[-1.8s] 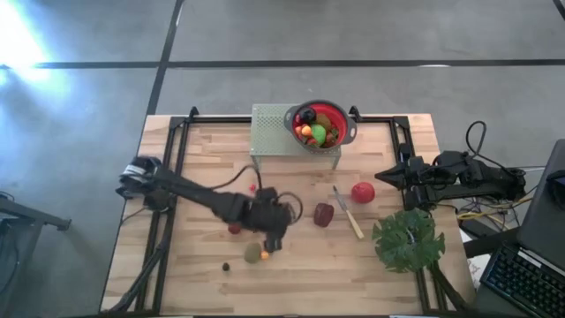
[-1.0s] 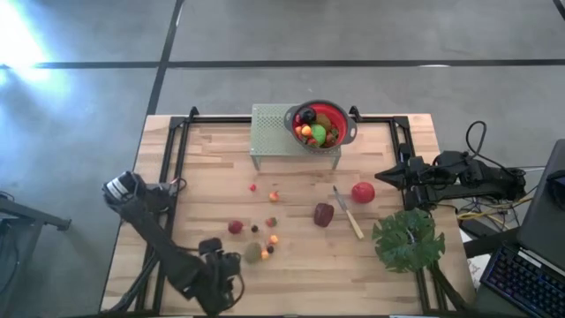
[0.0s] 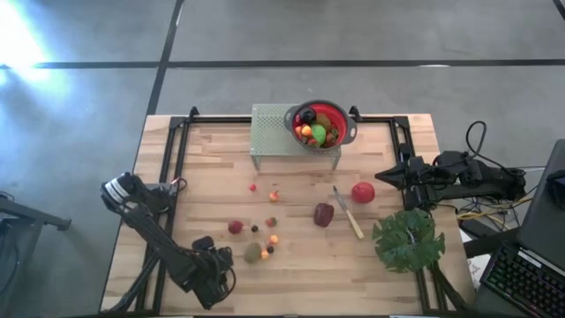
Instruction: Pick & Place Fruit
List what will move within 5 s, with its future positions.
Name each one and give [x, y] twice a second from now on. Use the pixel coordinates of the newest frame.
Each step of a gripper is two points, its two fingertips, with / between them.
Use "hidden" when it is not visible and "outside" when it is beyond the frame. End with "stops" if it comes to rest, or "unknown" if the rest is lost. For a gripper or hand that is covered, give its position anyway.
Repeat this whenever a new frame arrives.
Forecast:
dark blackberry: hidden hidden hidden hidden hidden hidden [285, 227] [304, 192] [313, 148] [313, 130] [312, 122]
robot's left gripper: [223, 261]/[227, 274] [228, 259]/[231, 273] [227, 260]/[231, 273] [228, 264]/[229, 271] [228, 263]/[230, 270] [240, 258]/[242, 266] [280, 229]/[281, 237] [306, 186]/[309, 194] [314, 139]/[318, 147] [310, 118]/[316, 124] [308, 111]/[313, 117]

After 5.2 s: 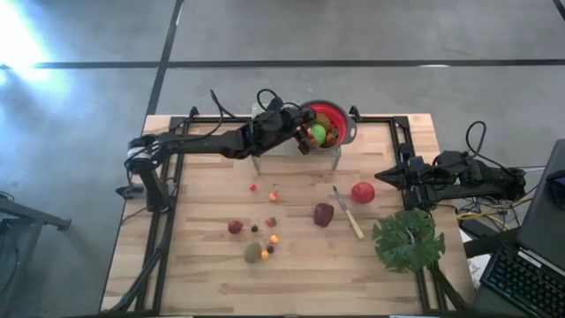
robot's left gripper: [307, 109]/[313, 116] [307, 111]/[314, 120] [302, 113]/[309, 124] [277, 132]/[282, 144] [242, 154]/[251, 162] [236, 170]/[246, 174] [247, 178]/[256, 182] [249, 180]/[257, 184] [250, 183]/[259, 187] stops

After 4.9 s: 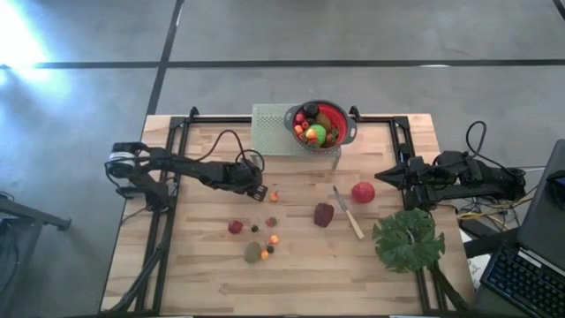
red raspberry: hidden hidden [283, 178] [292, 155] [299, 140] [304, 131] [306, 124] [305, 121] stops
robot's left gripper: [252, 185]/[257, 188] [257, 190]/[262, 193] [285, 176]/[287, 180] [292, 148]/[295, 154] [301, 133]/[305, 140] [304, 118]/[310, 124] [302, 116]/[308, 122] [297, 108]/[303, 114] [298, 110]/[305, 116] [296, 108]/[304, 117] [274, 143]/[281, 154]

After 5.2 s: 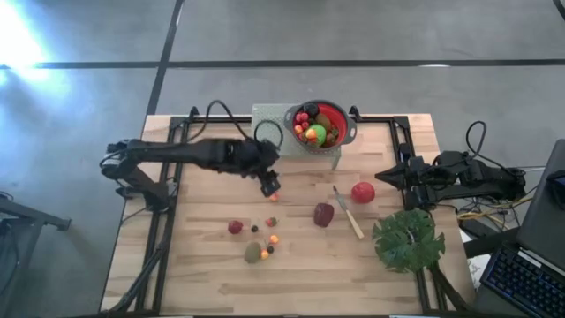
orange-red cherry: [274, 196] [274, 196] [274, 196] hidden hidden hidden hidden hidden hidden [283, 195] [300, 193]
robot's left gripper: [271, 161]/[278, 171] [260, 180]/[268, 188] [264, 185]/[272, 192] [267, 189]/[275, 196] [270, 191]/[277, 199] [271, 190]/[278, 198] [272, 191]/[279, 199] [274, 193]/[278, 197] [274, 194]/[278, 198] [285, 194]/[289, 198] [301, 190]/[304, 196]

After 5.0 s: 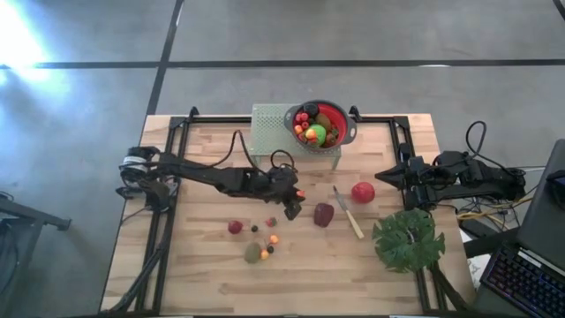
orange-red cherry: [300, 193] [321, 177] [315, 142] [304, 125] [304, 123] [306, 118] [308, 121] stops
robot's left gripper: [301, 190]/[304, 196] [322, 171]/[325, 178] [318, 134]/[322, 140] [301, 123]/[305, 128] [305, 119]/[310, 125] [306, 114]/[310, 119] [305, 113]/[312, 121] [303, 124]/[308, 133] [280, 162]/[284, 173] [267, 205]/[269, 216] [253, 213]/[259, 222]

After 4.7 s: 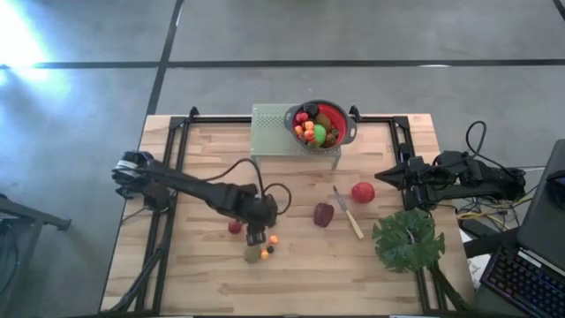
small dark berry: hidden hidden hidden hidden hidden hidden hidden [323, 172] [318, 133] [313, 120] [310, 118]
robot's left gripper: [262, 211]/[264, 223] [251, 216]/[258, 224] [253, 223]/[260, 231] [254, 224]/[260, 232] [256, 225]/[260, 229] [263, 224]/[266, 229] [301, 213]/[303, 220] [325, 167]/[327, 174] [317, 126]/[321, 132] [310, 111]/[314, 117] [307, 112]/[310, 118]

